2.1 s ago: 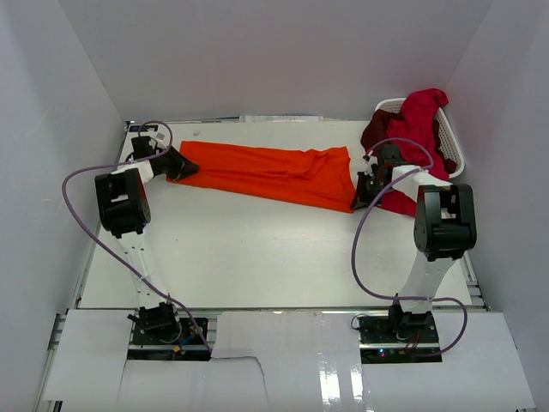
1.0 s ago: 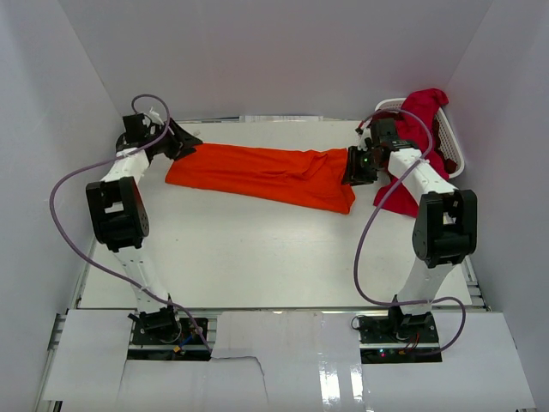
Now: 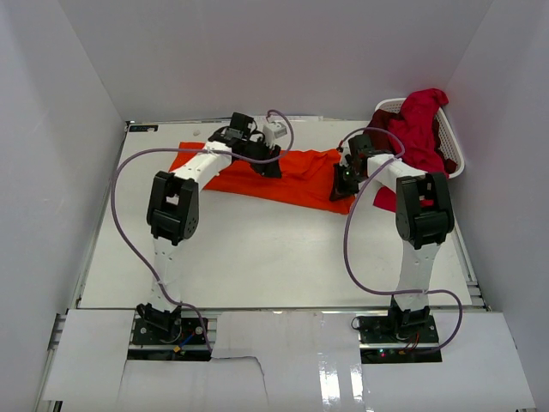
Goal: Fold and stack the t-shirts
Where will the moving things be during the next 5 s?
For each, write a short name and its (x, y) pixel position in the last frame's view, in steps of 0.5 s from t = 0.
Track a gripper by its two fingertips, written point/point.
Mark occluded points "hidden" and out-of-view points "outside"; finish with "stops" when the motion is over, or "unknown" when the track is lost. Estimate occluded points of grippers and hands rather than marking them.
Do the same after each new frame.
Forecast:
robot's left gripper: (276, 171)/(281, 176) (283, 174)/(286, 183) (284, 173)/(287, 184) (289, 158)/(293, 173) (298, 149)/(301, 174) (297, 160)/(299, 178) (299, 170)/(300, 184) (302, 169)/(302, 178) (302, 169)/(303, 177) (302, 175)/(302, 177) (303, 165)/(303, 165)

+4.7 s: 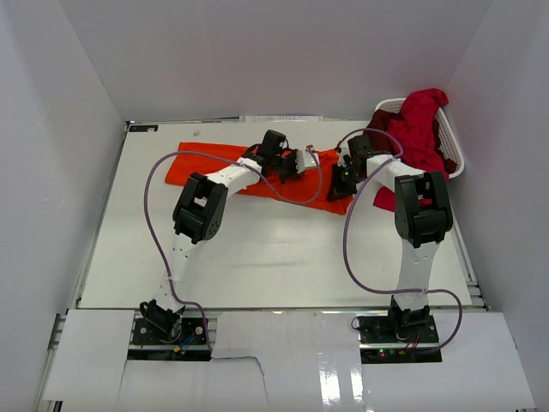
robot's left gripper: (302, 175)/(302, 175) (303, 159)/(303, 159) (296, 153)/(297, 154) (273, 142)/(290, 157) (250, 136)/(270, 146) (210, 131)/(234, 133) (194, 145)/(219, 144) (200, 165)/(223, 163) (200, 168)/(222, 165) (191, 176)/(214, 171) (186, 203)/(209, 194)
robot's right gripper: (327, 200)/(327, 200) (327, 200)/(327, 200) (326, 200)/(326, 200) (325, 200)/(325, 200) (325, 200)/(325, 200) (327, 200)/(327, 200) (339, 201)/(339, 201) (340, 201)/(340, 201) (340, 201)/(340, 201) (340, 196)/(340, 196) (337, 182)/(337, 182)

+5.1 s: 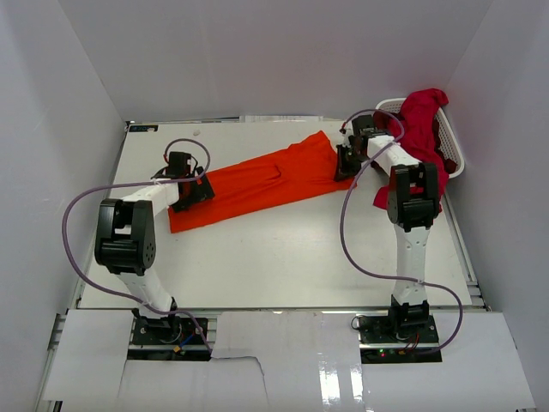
orange t-shirt: (265, 181) (262, 184) (260, 194) (263, 203) (268, 213) (273, 223) stops
robot's left gripper: (187, 207)/(210, 198) (205, 228)/(228, 218) (217, 247)/(240, 236) (234, 262)/(257, 251) (256, 282)/(279, 271) (269, 263)/(295, 254) (240, 208)/(263, 200) (251, 163)/(269, 161) (255, 160)/(273, 160) (258, 160)/(274, 160) (258, 167)/(274, 166)
robot's right gripper: (336, 180)/(336, 180) (325, 167)/(325, 167) (320, 156)/(321, 156) (321, 148)/(322, 149) (324, 142)/(326, 142) (329, 132)/(332, 134) (335, 130)/(342, 132) (329, 169)/(339, 173) (322, 171)/(330, 174) (319, 167)/(326, 170) (318, 168)/(323, 171)

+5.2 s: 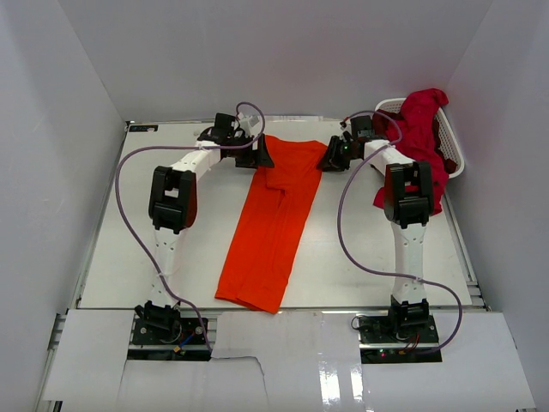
orange t-shirt: (273, 223) (273, 222) (274, 219) (274, 214) stops
robot's left gripper: (259, 167)/(274, 166) (254, 165)/(268, 164) (251, 161)/(265, 161) (246, 157)/(260, 155) (236, 156)/(250, 152) (196, 162)/(213, 154) (198, 182)/(217, 175) (219, 222)/(237, 218) (223, 244)/(241, 241) (226, 254)/(244, 251) (228, 255)/(243, 252)
robot's right gripper: (318, 167)/(322, 169) (317, 165)/(320, 166) (315, 161)/(318, 162) (311, 152)/(313, 154) (303, 148)/(305, 150) (320, 145)/(327, 149) (319, 168)/(328, 168) (308, 246)/(317, 245) (294, 258)/(302, 257) (292, 258)/(298, 258) (294, 258)/(295, 258)

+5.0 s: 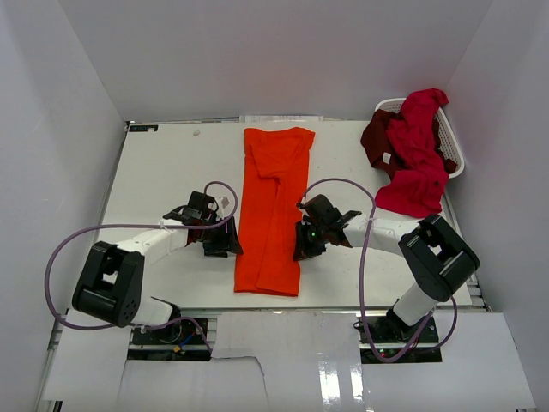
robot's left gripper: (228, 255)/(243, 252) (238, 256)/(241, 256) (240, 257)/(240, 257) (240, 257)/(240, 257) (235, 259)/(250, 256) (234, 258)/(248, 255) (236, 274)/(249, 270) (239, 283)/(250, 279) (246, 283)/(246, 283) stops
robot's right gripper: (294, 258)/(295, 258) (294, 258)/(294, 258) (296, 260)/(296, 260) (301, 262)/(302, 262) (303, 264)/(309, 263) (307, 276)/(313, 276) (301, 284)/(307, 283) (297, 288)/(301, 288) (299, 289)/(299, 289) (304, 290)/(304, 290) (300, 291)/(307, 291)

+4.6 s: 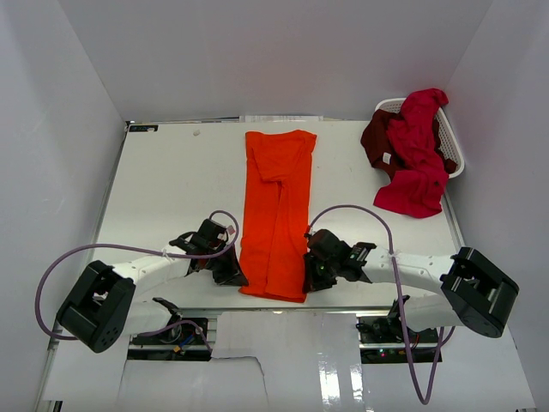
robot's left gripper: (247, 283)/(247, 283) (248, 284)/(248, 284) (250, 285)/(250, 285) (250, 285)/(250, 285) (250, 284)/(250, 284) (249, 285)/(249, 285) (249, 286)/(249, 286) (249, 286)/(249, 286) (253, 279)/(253, 279) (254, 276)/(254, 276) (245, 273)/(245, 273)
robot's right gripper: (304, 290)/(305, 290) (302, 294)/(309, 293) (296, 297)/(302, 297) (302, 297)/(302, 297) (305, 296)/(306, 296) (301, 294)/(311, 294) (296, 292)/(303, 292) (304, 295)/(304, 295) (302, 292)/(302, 292) (300, 282)/(300, 282) (302, 280)/(302, 280)

